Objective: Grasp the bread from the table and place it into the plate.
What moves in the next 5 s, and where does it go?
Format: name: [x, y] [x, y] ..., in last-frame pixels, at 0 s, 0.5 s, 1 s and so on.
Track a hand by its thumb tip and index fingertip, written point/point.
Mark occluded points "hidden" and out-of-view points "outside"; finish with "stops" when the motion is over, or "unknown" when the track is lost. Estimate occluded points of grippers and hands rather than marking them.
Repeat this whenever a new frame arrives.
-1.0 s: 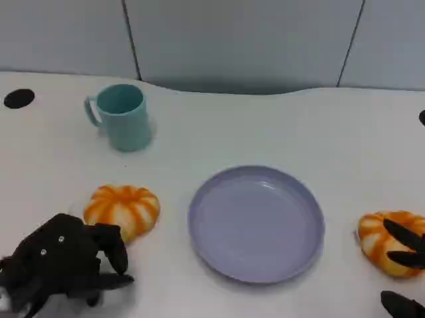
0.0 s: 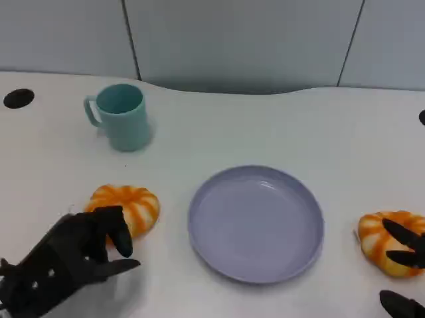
orange striped ring bread: [122, 213] [122, 213] [122, 213] [122, 213] [124, 211] [131, 197] [139, 182] [146, 166] [182, 168] [244, 166] [246, 179]
left robot hand: [139, 263]/[127, 256] [128, 255]/[142, 216] [117, 247]/[156, 177] [116, 233]/[139, 193] [120, 231]/[141, 190] [127, 222]/[142, 183] [135, 211]/[147, 167] [142, 201]/[152, 152] [171, 205]/[184, 152] [224, 200]/[248, 149] [218, 207]/[254, 166]
right robot hand: [381, 293]/[383, 220] [374, 292]/[378, 220] [368, 292]/[372, 219] stops

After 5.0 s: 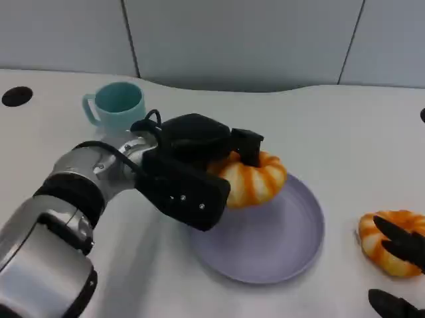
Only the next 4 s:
orange striped ring bread: [246, 179] [248, 194] [253, 197] [256, 187] [269, 175] [262, 189] stops
left robot hand: [218, 207]/[254, 166] [209, 217]/[255, 187] [203, 225]/[261, 194] [203, 219]/[264, 185] [207, 214]/[268, 178] [202, 212]/[262, 184] [177, 201]/[227, 165] [147, 218]/[173, 171] [132, 257]/[132, 237]

